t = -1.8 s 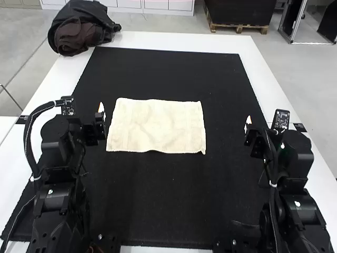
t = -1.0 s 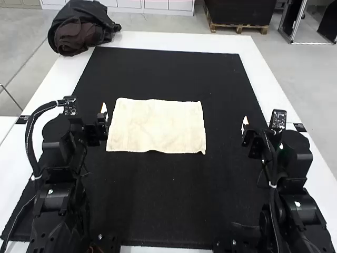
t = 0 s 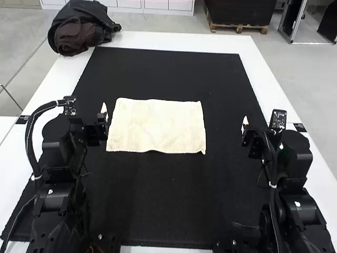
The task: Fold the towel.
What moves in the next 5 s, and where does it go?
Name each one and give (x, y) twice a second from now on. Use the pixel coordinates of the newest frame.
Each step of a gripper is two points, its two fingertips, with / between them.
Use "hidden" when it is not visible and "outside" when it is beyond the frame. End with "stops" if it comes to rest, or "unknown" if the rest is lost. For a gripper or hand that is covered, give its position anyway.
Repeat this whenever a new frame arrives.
robot's left gripper: (77, 109)/(104, 106) (77, 109)/(104, 106) (77, 109)/(104, 106) (77, 109)/(104, 106) (77, 109)/(104, 106) (71, 89)/(101, 93) (54, 24)/(90, 30) (80, 59)/(105, 61) (91, 91)/(113, 91) (99, 106)/(119, 107) (102, 103)/(120, 103)
robot's right gripper: (247, 118)/(274, 118) (247, 118)/(274, 118) (247, 118)/(274, 118) (247, 118)/(274, 118) (247, 118)/(274, 118) (255, 98)/(286, 94) (264, 33)/(299, 25) (224, 94)/(243, 94) (211, 102)/(229, 102) (199, 103)/(216, 103) (196, 104)/(212, 104)

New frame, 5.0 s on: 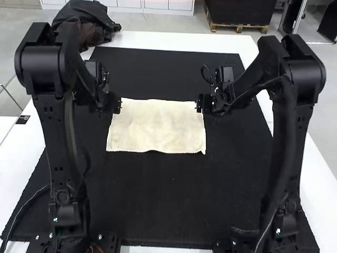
cream towel: (156, 126) (156, 126) (156, 126) (156, 126) (156, 126) (156, 125) (156, 125) (156, 126) (156, 127) (155, 129) (155, 133)
robot's left gripper: (102, 103)/(120, 103) (108, 103)/(126, 104) (108, 108)/(126, 109) (111, 108)/(122, 109) (119, 107)/(119, 107) (116, 97)/(116, 97) (115, 100)/(115, 100) (113, 99)/(113, 99) (112, 101)/(112, 101) (110, 103)/(110, 103) (109, 116)/(109, 116)
robot's right gripper: (196, 104)/(212, 104) (192, 105)/(208, 104) (191, 107)/(206, 105) (194, 107)/(204, 106) (200, 107)/(200, 107) (202, 106)/(202, 106) (204, 99)/(204, 99) (204, 103)/(204, 103) (205, 104)/(205, 104) (207, 110)/(207, 110) (208, 120)/(208, 120)

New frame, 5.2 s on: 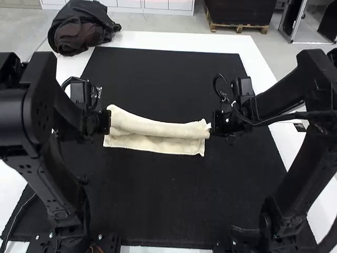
cream towel: (155, 135) (155, 137) (155, 139) (155, 139) (155, 139) (152, 140) (160, 135) (153, 135) (145, 135) (139, 135) (135, 136)
robot's left gripper: (107, 118)/(107, 118) (100, 126)/(108, 127) (82, 124)/(105, 125) (70, 119)/(94, 116) (70, 116)/(94, 112) (69, 114)/(93, 110) (68, 114)/(93, 110) (67, 114)/(92, 110) (67, 114)/(92, 110) (68, 121)/(93, 117) (68, 120)/(93, 116)
robot's right gripper: (208, 124)/(208, 124) (207, 130)/(208, 130) (200, 133)/(216, 135) (199, 131)/(214, 134) (194, 137)/(209, 139) (197, 142)/(197, 142) (205, 129)/(205, 129) (186, 120)/(186, 120) (161, 122)/(161, 122) (139, 124)/(139, 124) (127, 126)/(127, 126)

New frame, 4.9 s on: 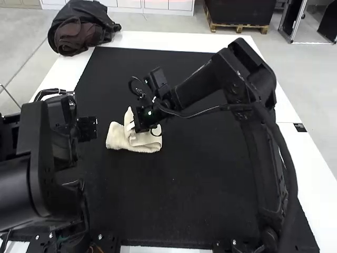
robot's left gripper: (68, 121)/(93, 116) (68, 120)/(93, 116) (68, 120)/(92, 115) (67, 119)/(92, 115) (67, 119)/(92, 115) (67, 119)/(92, 114) (66, 118)/(91, 114) (65, 116)/(90, 112) (62, 112)/(88, 107) (56, 91)/(84, 87) (46, 32)/(77, 29)
robot's right gripper: (128, 126)/(128, 126) (118, 126)/(131, 124) (120, 101)/(127, 100) (135, 107)/(135, 107) (134, 118)/(134, 118) (127, 118)/(127, 118) (123, 122)/(123, 122) (120, 131)/(120, 131) (118, 134)/(118, 134) (106, 81)/(117, 85) outside

